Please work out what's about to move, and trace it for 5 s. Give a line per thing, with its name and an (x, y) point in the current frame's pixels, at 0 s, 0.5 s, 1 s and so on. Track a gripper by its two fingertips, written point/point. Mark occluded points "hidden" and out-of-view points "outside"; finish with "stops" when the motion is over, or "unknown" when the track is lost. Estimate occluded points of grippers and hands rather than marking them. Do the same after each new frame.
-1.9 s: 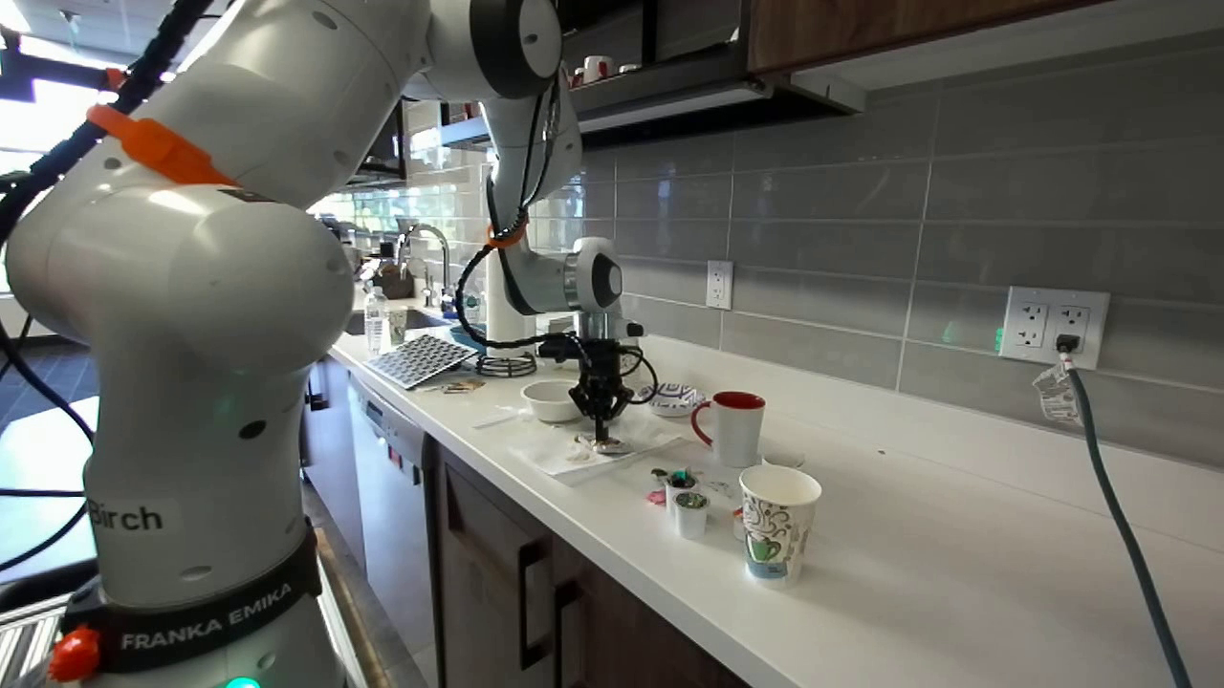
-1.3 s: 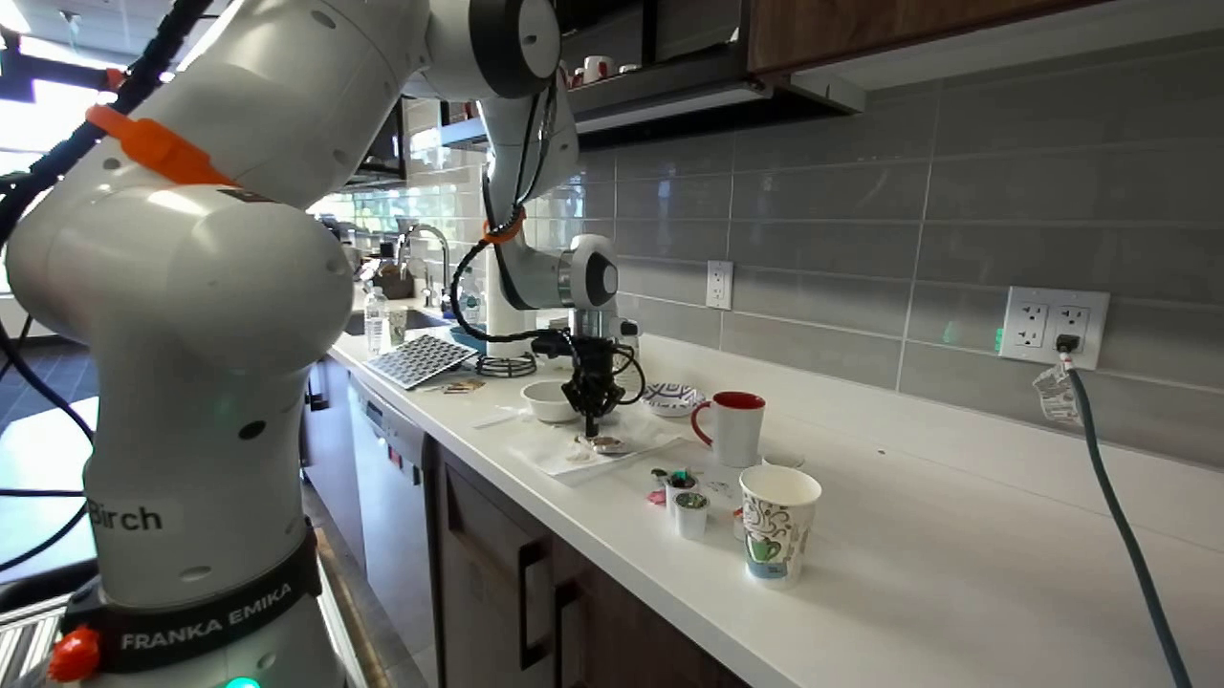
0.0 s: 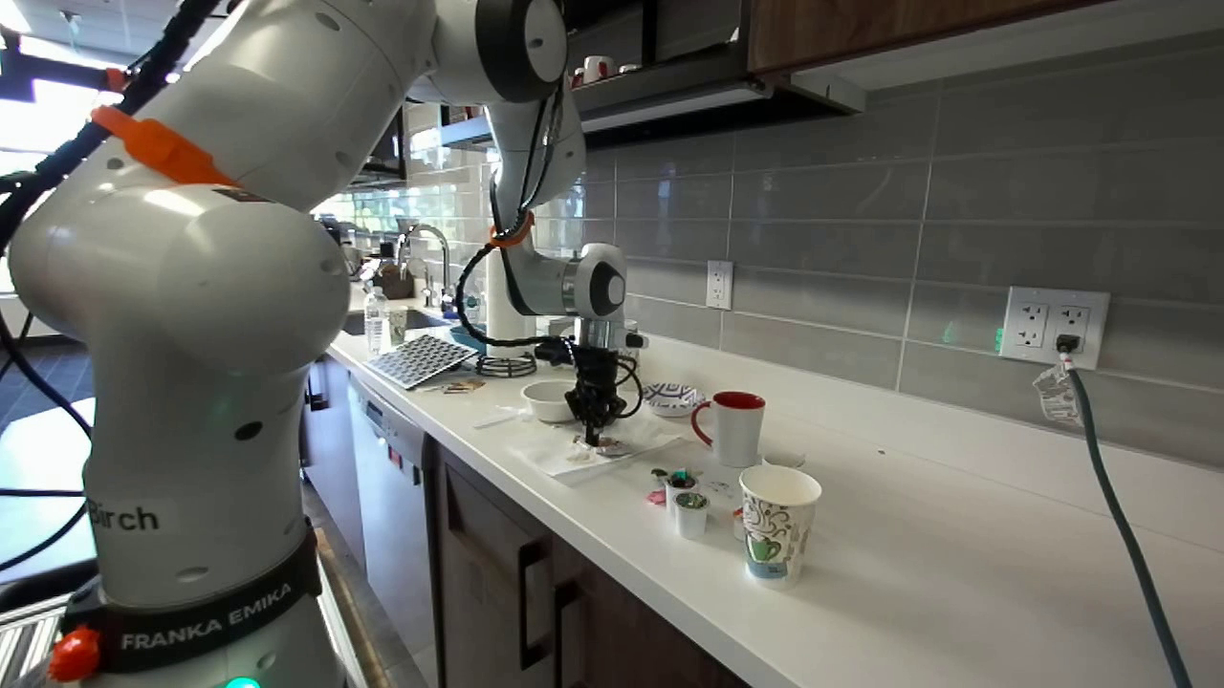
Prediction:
gripper: (594, 446)/(593, 446) (596, 446)/(596, 446) (605, 432)/(605, 432) (614, 422)/(595, 417) (610, 404)/(575, 394) (595, 394)/(561, 385) (585, 391)/(552, 383) (577, 390)/(545, 381) (577, 386)/(546, 379) (579, 376)/(549, 370) (575, 366)/(546, 358)

